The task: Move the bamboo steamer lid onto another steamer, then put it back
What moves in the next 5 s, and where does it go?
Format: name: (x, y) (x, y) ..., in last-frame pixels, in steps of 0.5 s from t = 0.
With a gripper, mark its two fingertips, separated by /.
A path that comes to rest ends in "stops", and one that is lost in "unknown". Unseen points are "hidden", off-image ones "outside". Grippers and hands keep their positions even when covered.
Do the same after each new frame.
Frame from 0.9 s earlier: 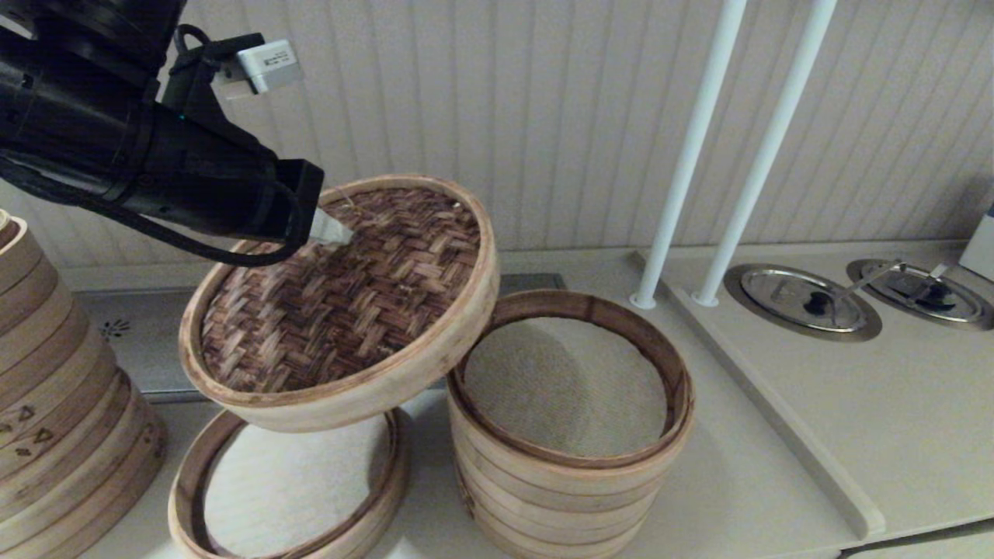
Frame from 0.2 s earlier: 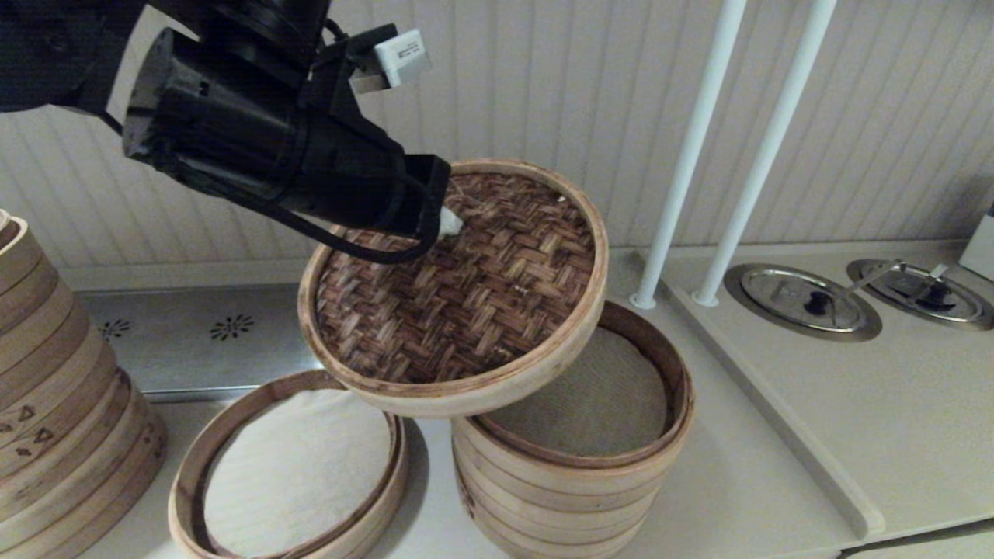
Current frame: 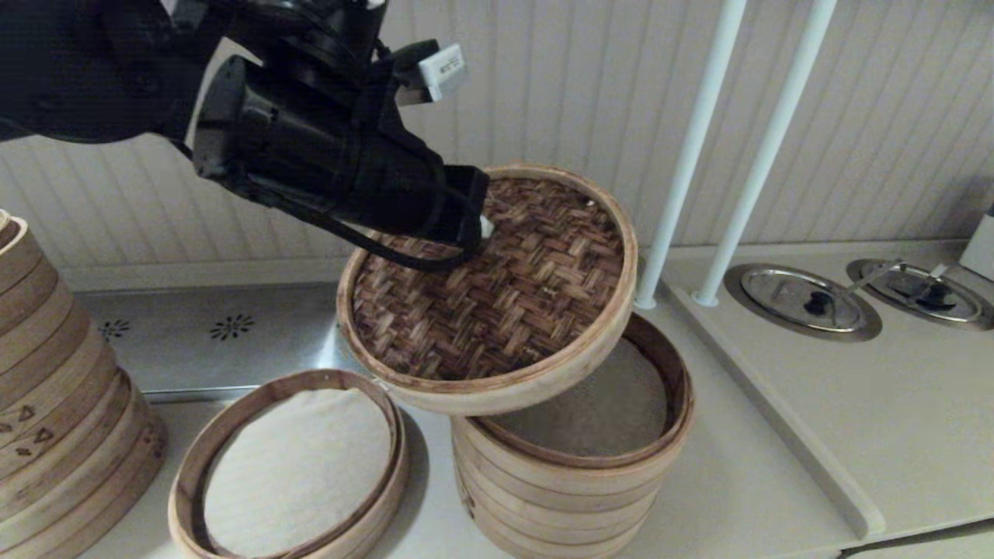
woven bamboo steamer lid: (488, 290) (530, 309) (555, 329) (572, 350) (572, 361) (571, 366) (573, 368) (579, 372) stops
robot's left gripper: (483, 225)/(485, 226) (526, 249)/(528, 250) (560, 274)/(562, 275) (573, 286)/(575, 286) (575, 303)/(577, 304) (584, 313)/(586, 313) (591, 320)/(592, 320) (601, 331)/(603, 332) (603, 336)/(605, 337) (577, 320)/(619, 339) (513, 260)/(584, 283)

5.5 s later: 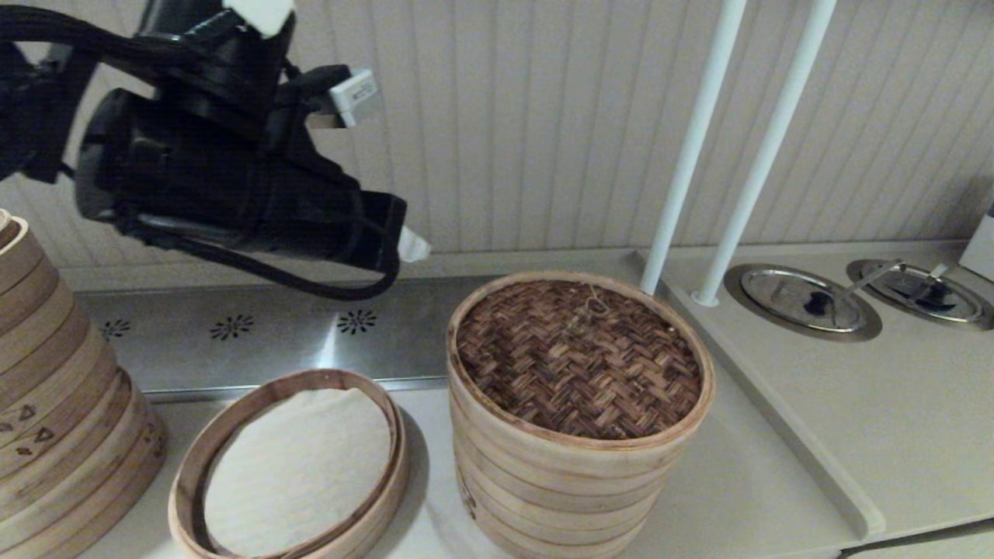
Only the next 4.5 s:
robot's left gripper: (391, 240)/(422, 247) (202, 331)/(204, 331) (121, 451)/(123, 451) (38, 542)/(41, 541) outside outside outside stops

